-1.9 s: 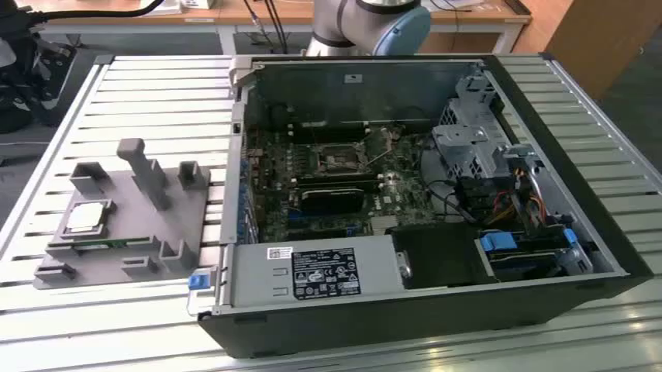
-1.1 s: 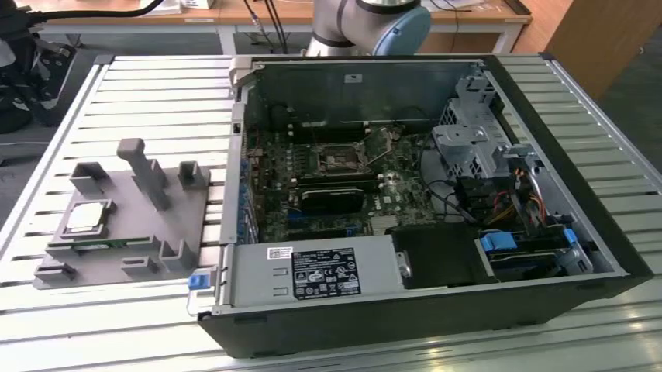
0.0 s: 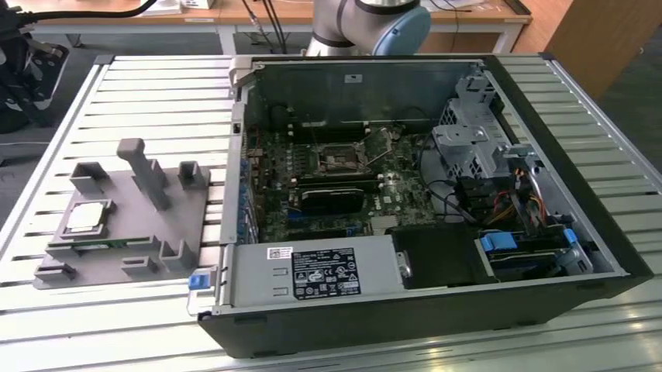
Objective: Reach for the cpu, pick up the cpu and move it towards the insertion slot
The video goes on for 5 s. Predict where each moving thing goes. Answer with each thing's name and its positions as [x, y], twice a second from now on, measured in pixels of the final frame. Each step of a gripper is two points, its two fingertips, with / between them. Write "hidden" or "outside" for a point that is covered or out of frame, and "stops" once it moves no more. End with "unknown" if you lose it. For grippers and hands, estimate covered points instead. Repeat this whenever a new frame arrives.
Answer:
gripper: [52, 119]/[51, 119] [49, 119]/[49, 119] [48, 119]/[47, 119] [46, 120]/[46, 120] [45, 120]/[45, 121] [44, 121]/[43, 121] [40, 124]/[39, 124] [33, 126]/[33, 126] [31, 130]/[31, 130] [32, 134]/[31, 134] [36, 138]/[30, 138]

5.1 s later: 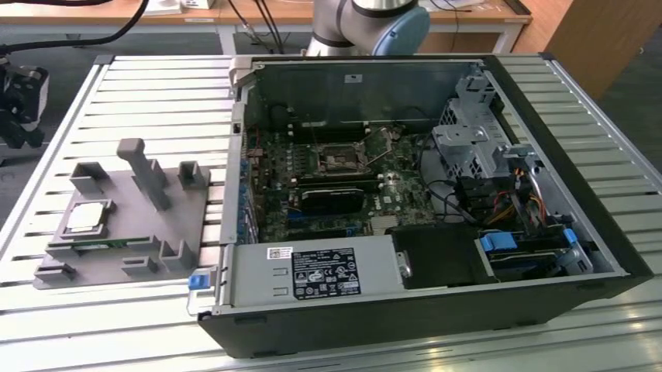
gripper: [38, 138]/[28, 139] [48, 142]/[22, 143] [59, 143]/[12, 146] [63, 145]/[9, 148] [64, 147]/[11, 150] [66, 149]/[12, 152] [67, 151]/[14, 154] [68, 153]/[15, 156] [70, 156]/[17, 159] [75, 157]/[15, 161] [78, 161]/[17, 165]

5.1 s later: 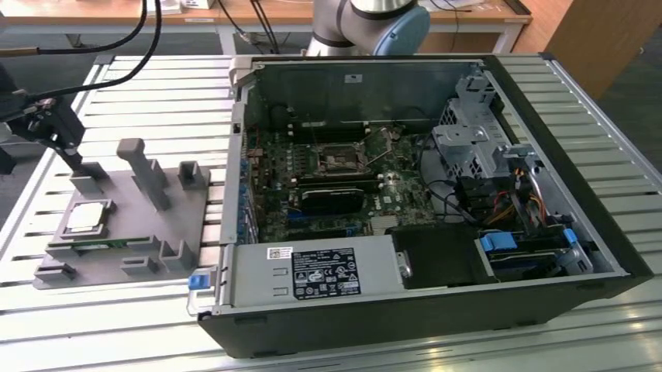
gripper: [79, 162]/[17, 166] [81, 165]/[20, 169] [83, 168]/[23, 172] [85, 172]/[26, 176] [87, 176]/[29, 180] [89, 183]/[31, 187] [90, 187]/[33, 191] [92, 188]/[34, 193] [92, 190]/[35, 194] [95, 193]/[38, 197] [98, 197]/[42, 201]

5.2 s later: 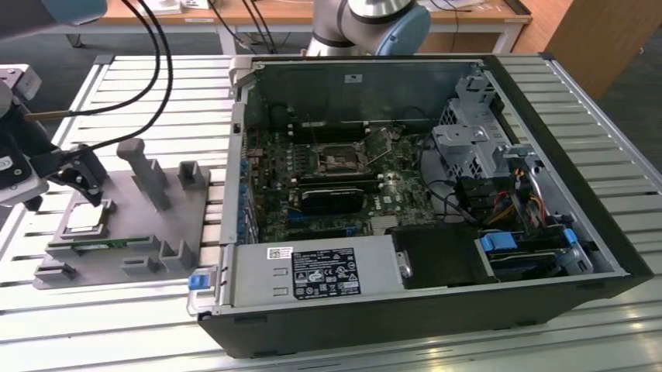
gripper: [99, 198]/[44, 202] [101, 200]/[46, 205] [102, 202]/[48, 206] [99, 204]/[55, 208] [100, 206]/[56, 209] [101, 207]/[58, 211] [103, 209]/[60, 213] [105, 211]/[62, 215] stops

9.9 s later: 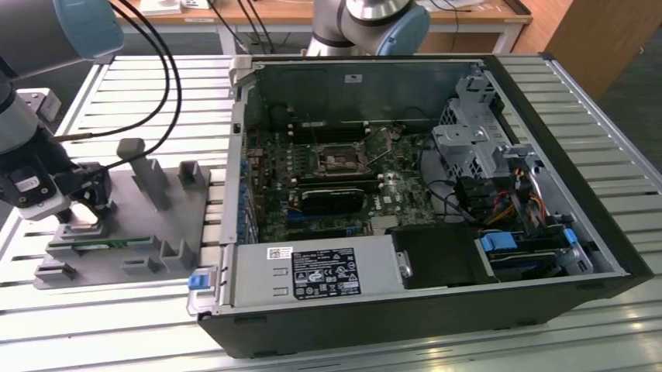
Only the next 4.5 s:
silver square CPU: [84, 213] [81, 210] [78, 208] [76, 205] [75, 203] [73, 202] [71, 201] [70, 200] stops
gripper: [105, 213]/[73, 215] [102, 210]/[71, 213] [101, 208]/[68, 211] [99, 206]/[66, 208] [97, 204]/[64, 206] [95, 202]/[62, 204] [94, 200]/[61, 203] [93, 199]/[59, 202] stops

